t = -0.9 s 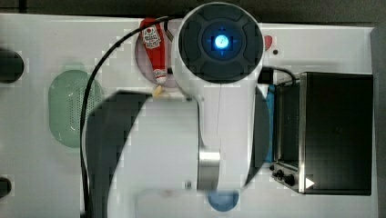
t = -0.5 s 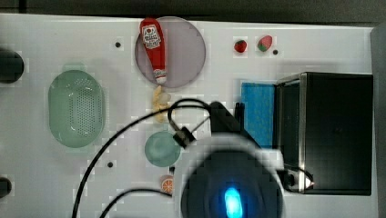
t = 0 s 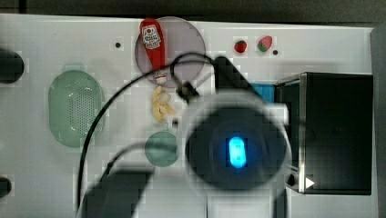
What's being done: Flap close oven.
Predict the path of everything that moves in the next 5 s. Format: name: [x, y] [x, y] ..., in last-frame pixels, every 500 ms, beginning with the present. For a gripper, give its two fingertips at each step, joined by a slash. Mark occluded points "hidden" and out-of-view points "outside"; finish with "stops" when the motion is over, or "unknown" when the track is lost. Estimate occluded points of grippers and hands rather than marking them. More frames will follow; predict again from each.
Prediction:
blue oven door with black handle: [256, 123] [256, 123] [256, 123] [256, 123] [256, 123] [256, 123] [256, 123] [258, 123] [267, 123] [277, 124] [283, 124]
gripper: [222, 131]/[193, 97] [211, 112]/[189, 93] [229, 117]/[207, 107] [245, 93]/[224, 93] [248, 101]/[230, 105] [247, 95]/[233, 99] [249, 91]/[243, 93] [249, 93]/[242, 94] [267, 87]/[257, 86] [298, 91]/[285, 87] [292, 94]/[263, 90]

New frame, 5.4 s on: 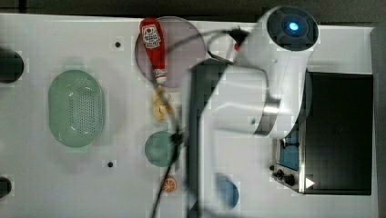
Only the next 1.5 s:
gripper: [255, 93]/[223, 83] [212, 95]/[174, 72] [234, 135]/[196, 104] [246, 153]/[218, 114]

